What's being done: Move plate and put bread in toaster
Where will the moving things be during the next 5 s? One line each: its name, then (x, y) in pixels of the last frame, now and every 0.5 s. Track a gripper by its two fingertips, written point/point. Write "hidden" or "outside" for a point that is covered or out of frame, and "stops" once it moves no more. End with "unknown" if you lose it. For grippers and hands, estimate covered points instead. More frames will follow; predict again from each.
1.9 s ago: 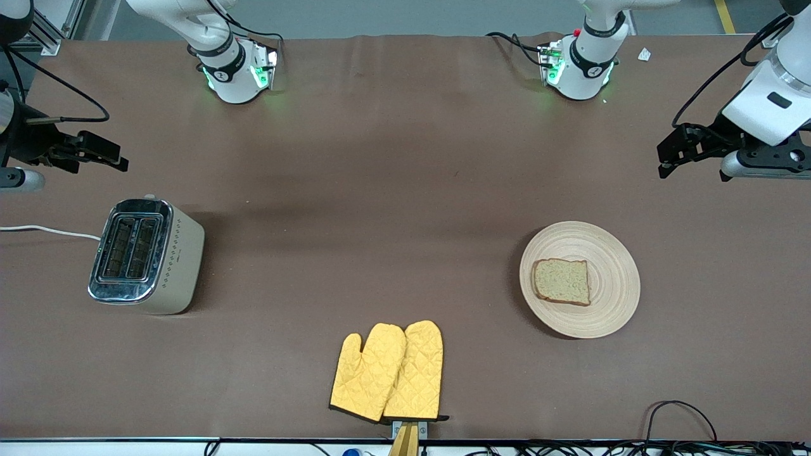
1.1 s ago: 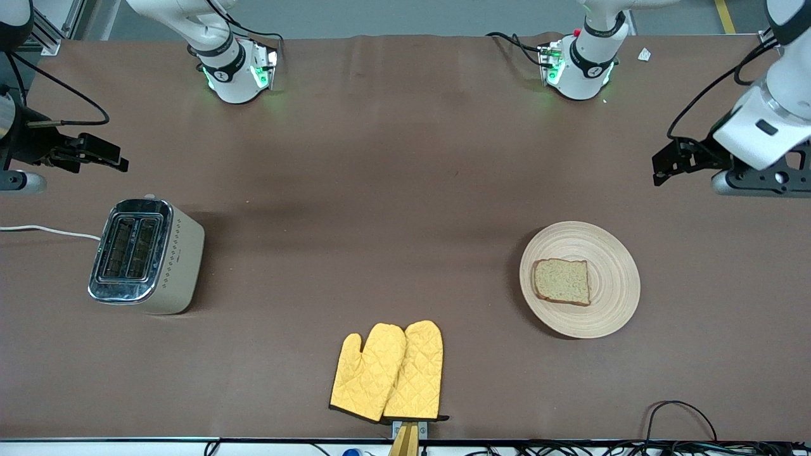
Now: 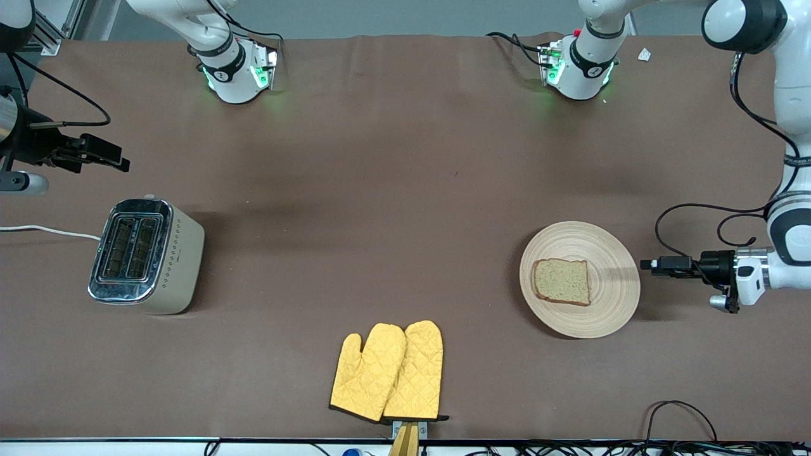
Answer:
round wooden plate: (580, 280) (580, 280) (562, 281) (523, 282) (461, 285) (346, 269) (315, 252) (319, 257) stops
slice of bread: (561, 281) (561, 281) (544, 281) (505, 282) (443, 284) (331, 271) (301, 253) stops
robot's left gripper: (641, 266)/(651, 271) (631, 270)/(640, 276) (622, 273)/(624, 275) (614, 279)/(614, 280) (515, 290)/(516, 292) (386, 262)/(388, 263) (363, 247)/(364, 247) (369, 261)/(379, 265) (448, 283)/(466, 291) (543, 294)/(567, 309) (628, 298)/(670, 321)
robot's right gripper: (84, 168)/(127, 167) (84, 168)/(128, 167) (84, 168)/(128, 167) (85, 168)/(128, 167) (85, 170)/(128, 169) (122, 212)/(163, 213) (190, 235)/(226, 235) (245, 233)/(278, 235) (264, 240)/(290, 243) (271, 241)/(288, 245) (275, 243)/(288, 246)

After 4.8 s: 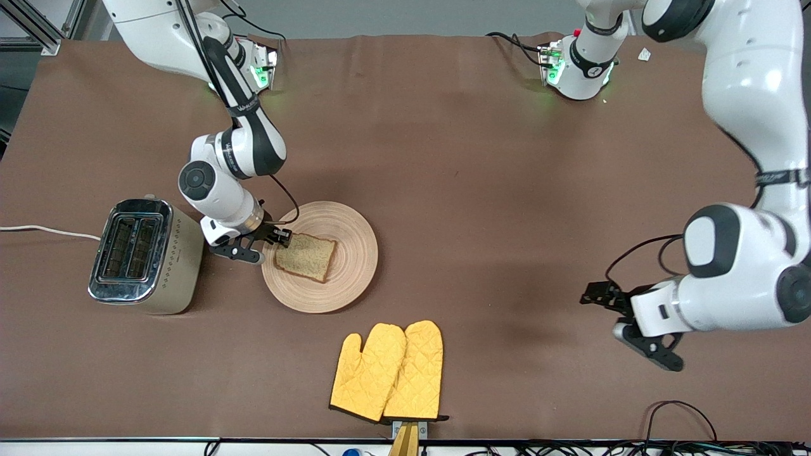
slice of bread: (305, 257) (305, 257) (305, 257) (305, 257) (306, 256) (305, 252) (236, 245) (171, 241) hidden hidden hidden
robot's left gripper: (586, 300)/(619, 322) (677, 273)/(729, 295) (704, 220)/(765, 231) (688, 199)/(747, 206) (680, 188)/(740, 196) (679, 185)/(740, 193) (683, 182)/(743, 187) (682, 174)/(740, 179) (693, 177)/(750, 181) stops
robot's right gripper: (274, 242)/(288, 245) (277, 243)/(288, 246) (278, 243)/(289, 246) (281, 245)/(289, 246) (285, 246)/(286, 246) (282, 239)/(283, 240) (213, 231)/(215, 231) (146, 228)/(148, 228) (98, 227)/(101, 227) (91, 223)/(93, 224) (112, 225)/(114, 226)

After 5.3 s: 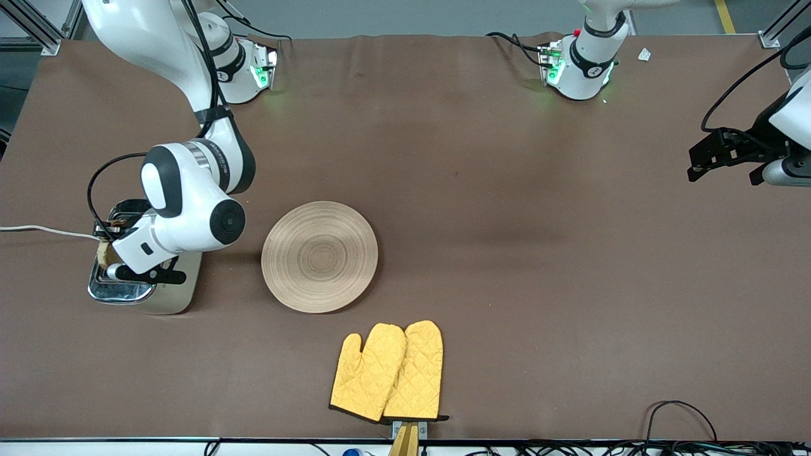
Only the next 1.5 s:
slice of bread: (118, 253) (118, 256) (130, 252) (141, 248)
robot's right gripper: (106, 237)/(108, 238) (105, 241)/(107, 241) (127, 242)/(153, 249) (85, 209)/(133, 227)

